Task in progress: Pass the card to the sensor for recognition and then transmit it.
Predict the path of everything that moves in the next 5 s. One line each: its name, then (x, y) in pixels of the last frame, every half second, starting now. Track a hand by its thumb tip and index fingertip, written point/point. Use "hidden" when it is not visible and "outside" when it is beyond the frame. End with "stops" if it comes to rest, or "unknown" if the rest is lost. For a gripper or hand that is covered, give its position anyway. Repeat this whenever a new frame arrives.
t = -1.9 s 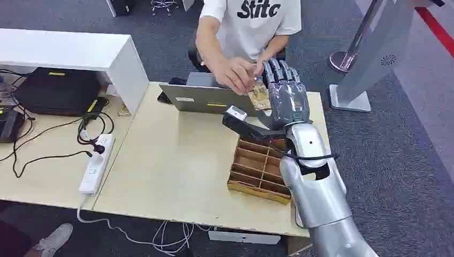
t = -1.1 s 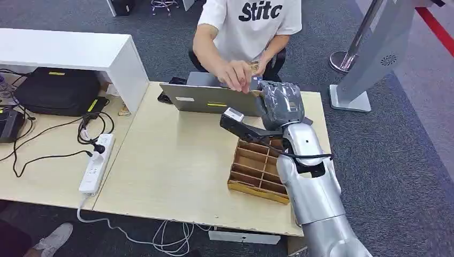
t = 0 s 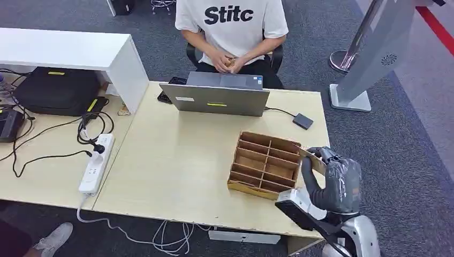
tan printed card: (313, 159) (346, 172) (322, 192) (310, 195) (307, 183) (279, 163) (227, 137) (245, 116) (262, 95) (272, 85) (264, 71)
robot hand: (306, 160)/(311, 150) (340, 170)/(346, 161) (319, 192)/(324, 180) (307, 195)/(311, 183) (305, 183)/(308, 172) (273, 162)/(274, 151) (223, 139)/(223, 127) (240, 119)/(242, 107) (258, 99)/(262, 86) (267, 92)/(273, 78) (261, 94)/(271, 73)
human hand on the left: (231, 59)/(229, 70) (235, 58)/(233, 70) (232, 60)/(230, 72) (233, 60)/(231, 72) (233, 60)/(231, 72) (232, 60)/(230, 72) (233, 60)/(231, 71) (233, 61)/(231, 70) (233, 61)/(231, 69) (254, 71)/(256, 75) (260, 65)/(260, 73)
human hand on the right: (234, 60)/(231, 71) (238, 58)/(235, 71) (235, 61)/(231, 72) (236, 61)/(232, 72) (236, 61)/(232, 72) (235, 61)/(231, 72) (236, 61)/(233, 72) (239, 62)/(236, 72) (242, 62)/(240, 72) (245, 63)/(243, 72) (249, 64)/(246, 72)

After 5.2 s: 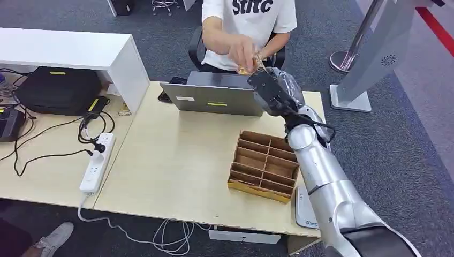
tan printed card: (258, 62) (249, 62) (240, 62) (231, 61) (230, 60) (229, 60) (229, 60) (230, 60) hidden hidden hidden
robot hand: (257, 96)/(268, 70) (243, 131)/(253, 96) (229, 166)/(237, 123) (215, 202)/(222, 149) (218, 204)/(218, 157) (221, 206)/(214, 164) (222, 206)/(214, 165) (224, 205)/(216, 164) (231, 199)/(227, 158) (237, 195)/(237, 154) (238, 196)/(237, 156)
human hand on the left: (255, 57)/(252, 69) (248, 57)/(244, 69) (240, 57)/(237, 69) (232, 57)/(230, 70) (231, 56)/(230, 70) (230, 55)/(230, 70) (230, 55)/(231, 70) (230, 55)/(231, 70) (231, 54)/(232, 69) (231, 55)/(233, 68) (235, 61)/(236, 71)
human hand on the right: (250, 65)/(247, 72) (244, 62)/(242, 71) (239, 60)/(236, 71) (233, 58)/(231, 70) (232, 58)/(231, 69) (231, 57)/(231, 68) (232, 57)/(232, 68) (232, 56)/(232, 68) (231, 54)/(233, 67) (232, 55)/(234, 67) (240, 65)/(239, 72)

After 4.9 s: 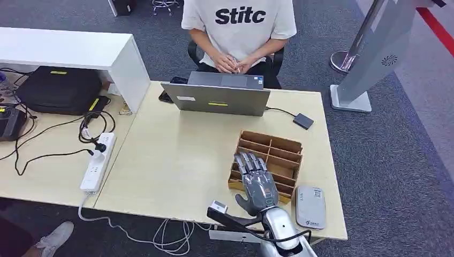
tan printed card: hidden hidden hidden hidden hidden (239, 62) (234, 61) (234, 61) (232, 59) (225, 61) (221, 64)
tan printed card: hidden hidden hidden hidden hidden hidden hidden (254, 184) (258, 177) (265, 151) (280, 116)
robot hand: (237, 196)/(236, 156) (240, 197)/(239, 156) (247, 197)/(248, 157) (245, 195)/(248, 154) (247, 195)/(251, 155) (251, 193)/(254, 163) (254, 187)/(256, 174) (259, 187)/(261, 174) (265, 179)/(268, 167) (274, 151)/(276, 139) (288, 120)/(293, 106)
human hand on the left: (233, 60)/(235, 70) (240, 67)/(240, 74) (242, 67)/(242, 73) (242, 67)/(243, 73) (241, 63)/(242, 70) (235, 58)/(238, 66) (230, 57)/(233, 66) (230, 56)/(232, 64) (227, 55)/(230, 63) (221, 56)/(223, 64) (217, 58)/(219, 66)
human hand on the right: (238, 64)/(237, 72) (246, 67)/(245, 74) (247, 67)/(245, 73) (247, 67)/(246, 73) (247, 60)/(247, 68) (263, 81)/(268, 91) (287, 125)/(296, 133) (286, 117)/(295, 125) (276, 115)/(293, 131) (263, 126)/(277, 143) (260, 117)/(274, 127)

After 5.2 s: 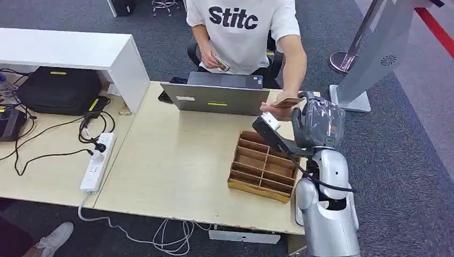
tan printed card: (221, 64) (233, 56) (239, 52) (237, 53) (236, 51) (235, 46) (265, 134) (279, 180) (278, 182) (277, 184) (276, 185)
tan printed card: (288, 103) (264, 73) (243, 52) (240, 53) (253, 62) (284, 86) (285, 111) (282, 122) stops
robot hand: (296, 110)/(302, 94) (309, 119)/(336, 94) (355, 146)/(383, 131) (409, 177)/(420, 181) outside outside outside outside outside outside outside
human hand on the left: (216, 58)/(219, 66) (230, 55)/(229, 61) (237, 53)/(235, 58) (234, 54)/(231, 59) (232, 51)/(230, 56) (231, 45)/(230, 51) (258, 133)/(262, 137) (268, 177)/(274, 181) (262, 177)/(267, 183) (257, 178)/(260, 186) (244, 156)/(244, 168)
human hand on the right: (262, 107)/(277, 114) (253, 72)/(259, 79) (242, 49)/(240, 57) (238, 50)/(237, 56) (251, 62)/(249, 70) (281, 93)/(279, 105) (284, 115)/(284, 128) (282, 124)/(283, 136) stops

